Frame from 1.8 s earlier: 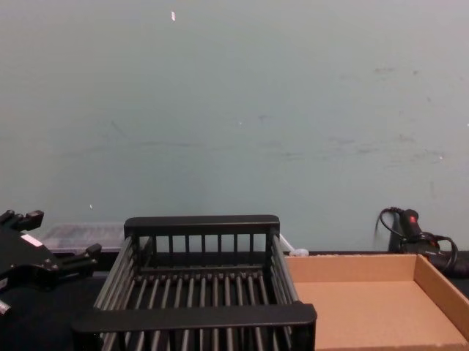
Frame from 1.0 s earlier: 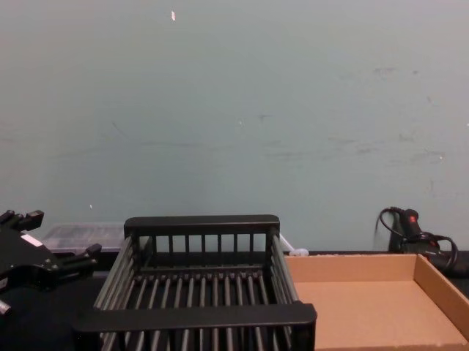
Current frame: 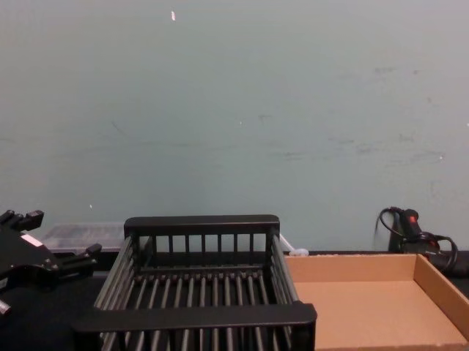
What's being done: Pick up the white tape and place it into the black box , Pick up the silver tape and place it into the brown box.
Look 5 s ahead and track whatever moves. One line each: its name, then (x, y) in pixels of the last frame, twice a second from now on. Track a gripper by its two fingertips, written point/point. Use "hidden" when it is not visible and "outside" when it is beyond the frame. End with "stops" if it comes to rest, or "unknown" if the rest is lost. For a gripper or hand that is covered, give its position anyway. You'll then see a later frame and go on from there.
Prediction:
silver tape roll: hidden hidden (454, 271) (435, 266) (409, 269) (389, 269) (385, 271) (384, 290) (384, 308) stops
right gripper: outside outside (465, 256)/(468, 251) (444, 252)/(457, 246) (416, 255)/(427, 249) (395, 255)/(406, 249) (390, 257)/(401, 252) (387, 260)/(402, 251) (380, 262)/(408, 249) (373, 263)/(416, 247) (373, 259)/(420, 243)

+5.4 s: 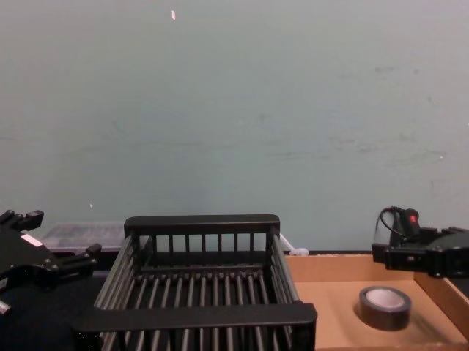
right gripper: (374, 253)/(422, 236) (391, 264)/(435, 245) (394, 286)/(437, 264) (387, 322)/(427, 293) (378, 350)/(418, 325) (388, 350)/(429, 350) outside outside outside outside outside

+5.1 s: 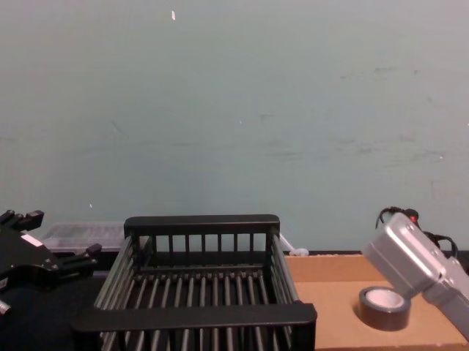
white tape roll: hidden hidden hidden hidden hidden hidden hidden (299, 341) (307, 325) (301, 302) (283, 282)
right gripper: outside outside outside outside outside outside (295, 350)/(306, 349) (309, 327)/(319, 320) (325, 297)/(335, 288) (320, 277)/(329, 268) (303, 258)/(312, 250)

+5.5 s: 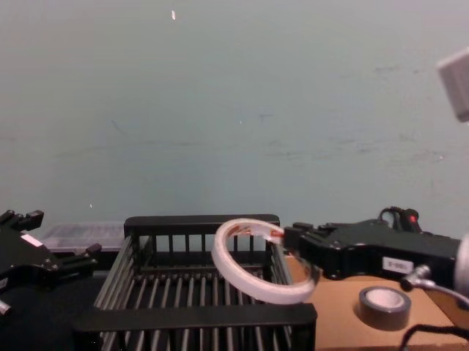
white tape roll: (265, 261) (244, 252) (233, 244) (230, 241) (229, 258) (229, 296) (229, 315) stops
right gripper: (286, 238)/(295, 233) (264, 231)/(274, 227) (253, 225)/(262, 222) (249, 224)/(258, 220) (246, 224)/(257, 219) (239, 226)/(262, 216) (232, 228)/(272, 212) (240, 221)/(286, 204) (264, 217)/(313, 201) (293, 219)/(346, 202) (322, 220)/(379, 203)

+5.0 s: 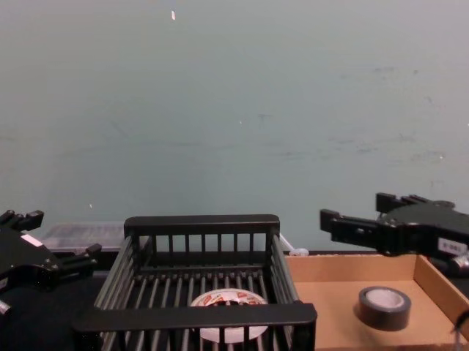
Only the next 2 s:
right gripper: (322, 220)/(379, 203) (352, 245)/(414, 227) (366, 271)/(428, 253) (368, 281)/(428, 264) (367, 283)/(427, 265)

